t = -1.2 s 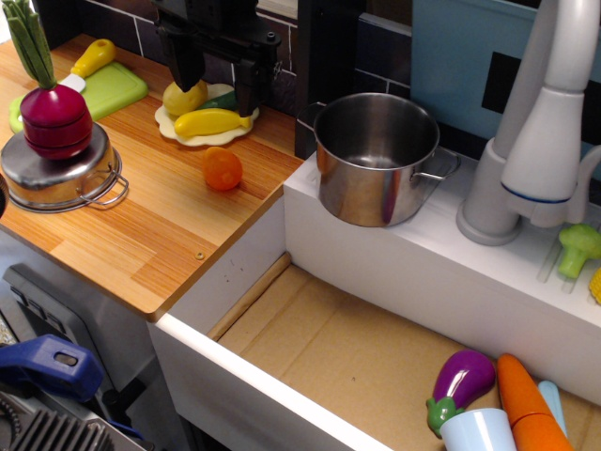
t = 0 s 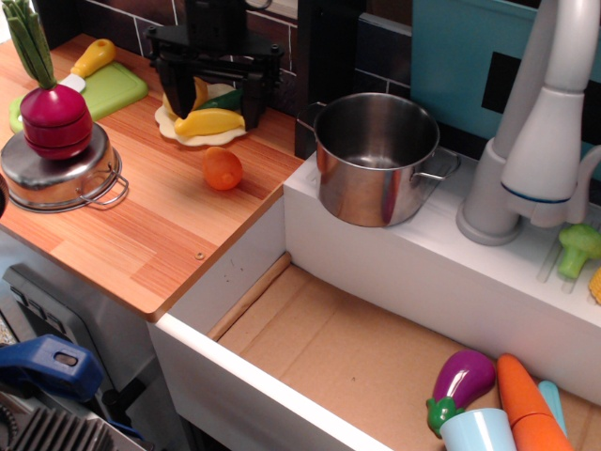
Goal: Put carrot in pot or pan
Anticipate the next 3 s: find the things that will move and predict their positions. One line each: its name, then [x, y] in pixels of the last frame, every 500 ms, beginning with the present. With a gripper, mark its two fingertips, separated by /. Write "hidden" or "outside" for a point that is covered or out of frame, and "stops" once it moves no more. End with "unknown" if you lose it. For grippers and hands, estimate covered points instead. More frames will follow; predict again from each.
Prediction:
small orange toy carrot: [223, 168] [223, 168] [223, 168] [230, 167] [257, 152] [293, 127] [328, 102]
black robot gripper: [182, 117]/[250, 130] [185, 147]/[250, 157] [193, 168]/[251, 176] [208, 174]/[255, 181] [236, 157]/[284, 167] [273, 132]/[319, 143] [311, 108]/[354, 119]

